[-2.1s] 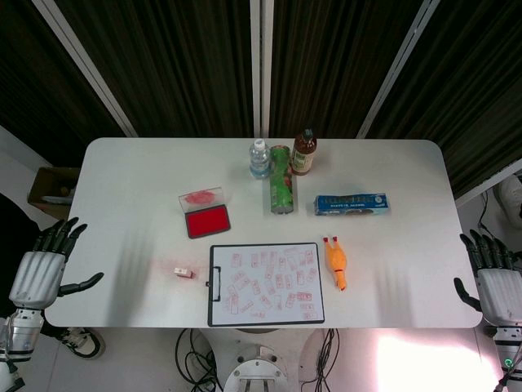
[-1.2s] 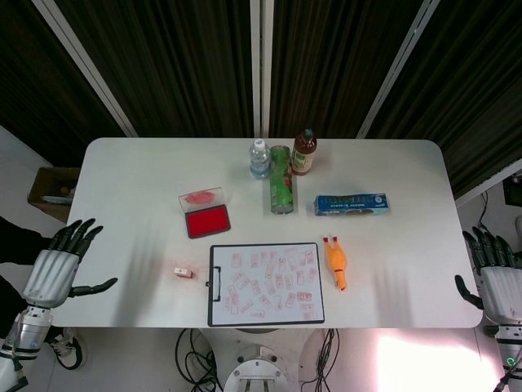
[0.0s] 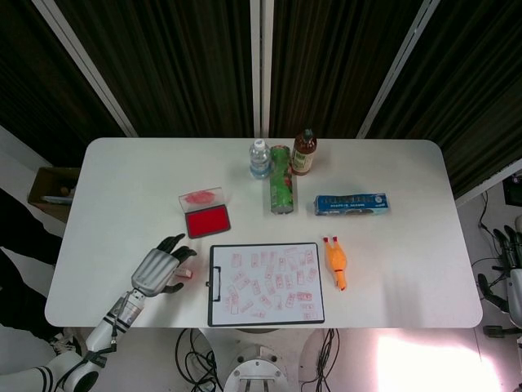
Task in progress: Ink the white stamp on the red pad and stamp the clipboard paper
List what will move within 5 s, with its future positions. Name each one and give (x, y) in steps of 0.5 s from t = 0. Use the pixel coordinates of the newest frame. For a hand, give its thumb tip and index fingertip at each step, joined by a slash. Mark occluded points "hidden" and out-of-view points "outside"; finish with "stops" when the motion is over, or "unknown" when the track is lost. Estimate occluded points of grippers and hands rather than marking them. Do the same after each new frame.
small white stamp: (184, 273) (184, 273) (184, 272) (184, 271) (185, 266) (188, 253) (199, 234) (210, 219) stops
left robot hand: (183, 285)/(196, 254) (183, 277)/(190, 261) (182, 276)/(187, 265) (182, 275)/(186, 265) (184, 269)/(187, 260) (187, 257)/(189, 247) (199, 238)/(201, 227) (210, 223)/(210, 213) stops

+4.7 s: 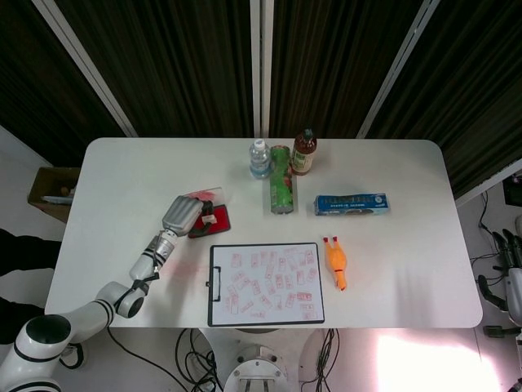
small white stamp: (210, 220) (210, 220) (210, 219) (230, 251) (246, 271) (253, 271) (254, 270) (254, 270) (255, 268) (231, 247) (173, 253)
left robot hand: (210, 224)/(210, 214) (210, 224)/(210, 214) (211, 224)/(210, 213) (230, 256)/(232, 245) (245, 276)/(249, 265) (252, 276)/(256, 265) (255, 274)/(258, 264) (254, 275)/(258, 265) (255, 273)/(258, 263) (230, 252)/(232, 240) (172, 258)/(172, 247)
right robot hand: (480, 275)/(493, 233) (482, 276)/(495, 234) (480, 275)/(493, 232) (480, 275)/(493, 232) (479, 275)/(492, 232) (479, 274)/(492, 232) (479, 274)/(492, 232) (479, 275)/(492, 233) (479, 276)/(492, 233) (478, 274)/(491, 233) (471, 276)/(481, 233)

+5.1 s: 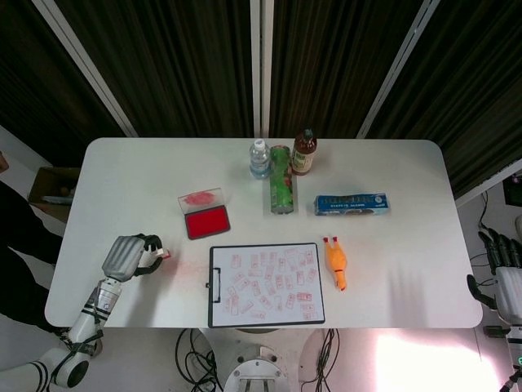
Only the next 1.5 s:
left robot hand: (161, 259)/(160, 248) (162, 266)/(161, 256) (162, 270)/(165, 255) (145, 270)/(149, 241)

